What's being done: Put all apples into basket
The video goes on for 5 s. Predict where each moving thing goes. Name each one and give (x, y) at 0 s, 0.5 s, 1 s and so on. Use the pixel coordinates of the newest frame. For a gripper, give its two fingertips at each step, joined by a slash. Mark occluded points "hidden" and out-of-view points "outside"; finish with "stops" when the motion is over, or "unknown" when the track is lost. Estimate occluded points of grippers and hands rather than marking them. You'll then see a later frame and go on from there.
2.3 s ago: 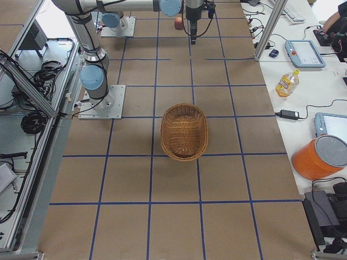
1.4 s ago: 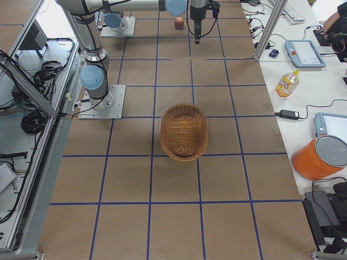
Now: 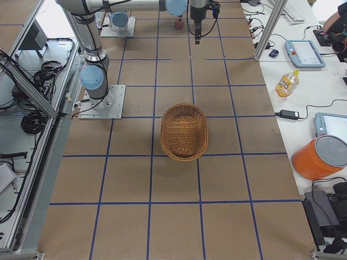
red-yellow apple: (179, 23) (179, 23) (179, 23) (179, 22) (182, 26) (187, 32) (192, 40) (194, 52) (195, 56) stops
robot's left gripper: (181, 17)/(180, 22) (182, 20)/(181, 25) (183, 18)/(182, 23) (181, 20)/(180, 25) (181, 21)/(180, 25) (187, 25)/(187, 30) (194, 42)/(195, 46) (194, 53)/(196, 58) (199, 39)/(200, 45) (193, 7)/(193, 14) outside/(180, 2)
robot's right gripper: (197, 33)/(197, 44) (197, 33)/(197, 44) (197, 33)/(197, 44) (197, 33)/(197, 44) (197, 33)/(197, 44) (197, 33)/(197, 44) (197, 33)/(197, 44) (196, 34)/(197, 44) (195, 34)/(196, 45) (197, 37)/(198, 46) (195, 44)/(196, 52)

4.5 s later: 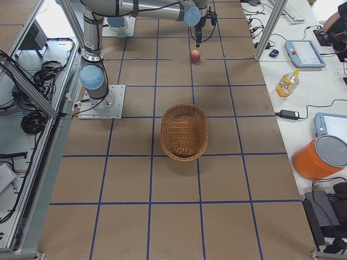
red-yellow apple: (195, 56) (195, 56) (197, 57) (201, 59) (205, 61) (205, 88) (200, 121) (194, 140) stops
dark red apple: hidden (179, 6) (179, 6) (179, 6) (179, 6) (179, 6) (186, 11) (191, 16) hidden hidden hidden
robot's left gripper: (192, 5)/(192, 12) outside/(180, 2) outside/(177, 3) (178, 3)/(179, 7) (180, 5)/(180, 9) (179, 6)/(179, 9) (186, 7)/(185, 11) (196, 22)/(197, 27) (198, 40)/(200, 45) (196, 49)/(199, 55) (196, 42)/(200, 48)
robot's right gripper: (197, 38)/(198, 47) (195, 45)/(196, 53) (196, 52)/(197, 60) (197, 54)/(198, 60) (208, 58)/(209, 65) (209, 82)/(212, 92) (203, 120)/(206, 132) (195, 137)/(198, 150) (193, 131)/(197, 145) (195, 103)/(199, 116) (199, 74)/(201, 86)

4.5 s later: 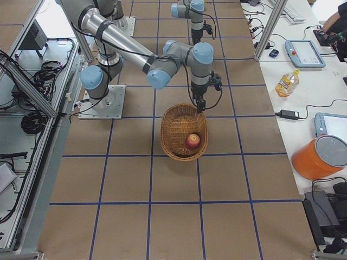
dark red apple: hidden hidden hidden (196, 54) (196, 54) (196, 54) (197, 55) (202, 58) (198, 80) (190, 113) (189, 123)
green apple: hidden hidden hidden hidden hidden hidden (200, 5) (200, 4) (199, 17) (199, 39) (196, 51)
robot's left gripper: (196, 50)/(199, 55) (197, 40)/(200, 46) (198, 11)/(200, 16) outside/(196, 1) outside/(197, 1) (198, 2)/(198, 5) (199, 4)/(199, 7) (200, 4)/(200, 6) (197, 14)/(199, 16) (197, 37)/(200, 41) (194, 50)/(197, 55)
robot's right gripper: (195, 100)/(200, 113) (199, 73)/(201, 84) (204, 55)/(203, 64) (203, 45)/(201, 54) (200, 46)/(198, 54) (198, 51)/(196, 59) (198, 51)/(197, 58) (203, 50)/(202, 58) (203, 72)/(203, 81) (192, 110)/(194, 120) (189, 118)/(191, 129)

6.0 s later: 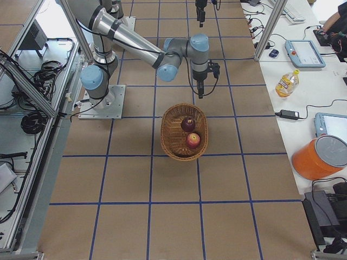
green apple: hidden hidden (196, 53) (196, 53) (197, 60) (200, 71) (199, 83) (192, 94) (185, 105) (179, 114) (179, 114)
robot's left gripper: (198, 21)/(201, 27) outside/(192, 3) outside outside stops
robot's right gripper: (200, 86)/(201, 97) (203, 57)/(203, 67) (197, 44)/(196, 53) (198, 48)/(198, 57) (198, 52)/(198, 59) (206, 58)/(207, 66) (200, 88)/(201, 98) (193, 102)/(195, 112) (192, 101)/(193, 113) (190, 75)/(191, 87) (188, 44)/(187, 55)

